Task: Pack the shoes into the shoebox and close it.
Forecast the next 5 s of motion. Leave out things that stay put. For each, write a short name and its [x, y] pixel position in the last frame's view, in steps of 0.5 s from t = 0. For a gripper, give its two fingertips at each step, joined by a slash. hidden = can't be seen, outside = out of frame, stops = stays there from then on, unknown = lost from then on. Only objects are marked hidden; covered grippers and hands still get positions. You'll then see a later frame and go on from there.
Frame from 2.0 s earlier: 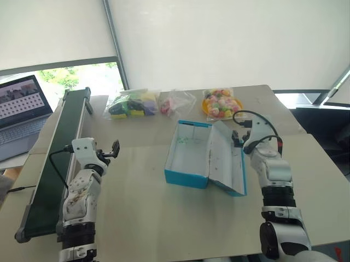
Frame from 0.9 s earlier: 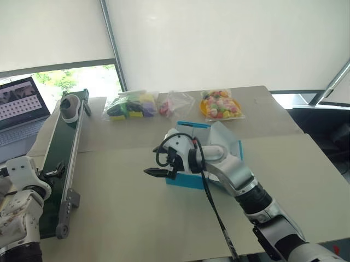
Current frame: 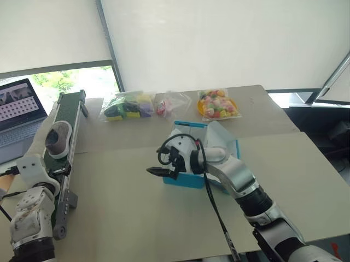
grey shoe with white sole: [59, 139] [58, 156] [83, 121] [132, 118] [148, 122] [145, 121] [158, 102] [185, 132] [199, 152] [196, 156] [195, 157]
left gripper: [37, 160]/[68, 161] [47, 157]/[71, 162] [76, 134]/[97, 131] [124, 132]/[141, 130] [140, 134]/[156, 135] [139, 135]/[156, 135] [144, 142]/[163, 146] [148, 150]/[164, 162] [154, 160]/[165, 181] [147, 153]/[159, 171] [94, 132]/[120, 130]
right gripper: [146, 170]/[156, 151] [144, 169]/[154, 150] [144, 148]/[158, 136] [145, 122]/[160, 122] [149, 117]/[159, 116] [154, 120]/[161, 117] [165, 103]/[171, 101] [191, 128]/[195, 123] [201, 146]/[205, 139] [186, 145]/[193, 138] [161, 133]/[176, 119]

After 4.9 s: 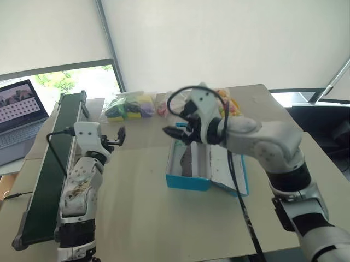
grey shoe with white sole: hidden hidden [76, 96] [72, 109] [68, 122] [62, 141] [59, 151] [62, 153] [77, 136] [139, 112] [166, 109]
left gripper: [97, 129]/[123, 127] [80, 143]/[108, 141] [68, 154]/[97, 153] [56, 155]/[87, 155] [45, 157]/[77, 157] [43, 156]/[73, 158] [48, 157]/[71, 160] [52, 164]/[69, 169] [69, 152]/[83, 156] [127, 128]/[135, 130] [150, 123]/[155, 126]
right gripper: [162, 129]/[178, 115] [154, 150]/[166, 133] [148, 167]/[157, 148] [148, 165]/[158, 147] [148, 163]/[159, 146] [145, 158]/[157, 142] [145, 152]/[158, 137] [144, 144]/[159, 129] [144, 137]/[160, 123] [148, 121]/[162, 117] [154, 114]/[166, 113]

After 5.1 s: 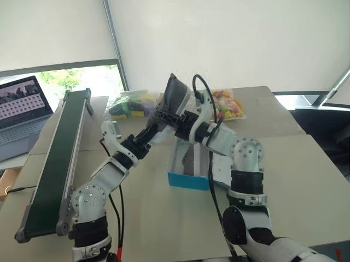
grey shoe with white sole: [197, 157] [197, 157] [197, 157] [197, 157] [197, 157] [198, 157] [200, 158] [197, 157] [191, 155] [188, 149] [189, 145]
grey shoe with white sole: [169, 109] [174, 121] [181, 136] [189, 151] [185, 153] [186, 153] [188, 154] [184, 154] [178, 153] [176, 150] [178, 147]
blue shoebox with hinged lid: [208, 158] [208, 158] [208, 158] [208, 158] [207, 159] [210, 159] [211, 159] [207, 157] [202, 155] [199, 147] [199, 142]
left gripper: [152, 123]/[157, 126] [150, 130]/[158, 134] [150, 138]/[161, 144] [150, 146]/[164, 154] [150, 149]/[163, 157] [154, 149]/[166, 158] [160, 149]/[170, 160] [164, 151]/[174, 162] [170, 151]/[179, 163] [158, 154]/[168, 164] [151, 155]/[161, 165]
right gripper: [155, 113]/[167, 112] [165, 124]/[174, 120] [175, 138]/[183, 131] [185, 152]/[193, 142] [180, 148]/[187, 139] [185, 145]/[193, 142] [204, 180]/[210, 178] [221, 202]/[227, 201] [226, 188]/[231, 187] [227, 166]/[232, 166] [224, 151]/[230, 153]

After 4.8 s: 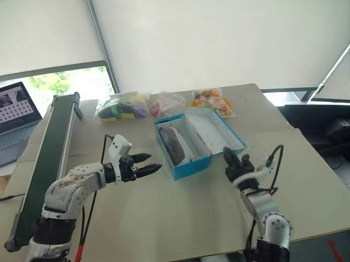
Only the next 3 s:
grey shoe with white sole: [188, 145] [192, 145] [196, 145] [197, 144] [196, 142] hidden hidden
grey shoe with white sole: [176, 147] [180, 147] [183, 147] [185, 146] [183, 144] hidden hidden
blue shoebox with hinged lid: [197, 142] [202, 142] [206, 142] [206, 141] [204, 139] [198, 139] [192, 139]
left gripper: [151, 156]/[162, 165] [149, 155]/[160, 164] [147, 155]/[158, 164] [145, 154]/[157, 163] stops
right gripper: [225, 147]/[231, 150] [223, 157]/[229, 158] [222, 167]/[227, 166] [227, 159]/[231, 158] [234, 140]/[237, 139] [211, 137]/[215, 135] [189, 133]/[194, 131]

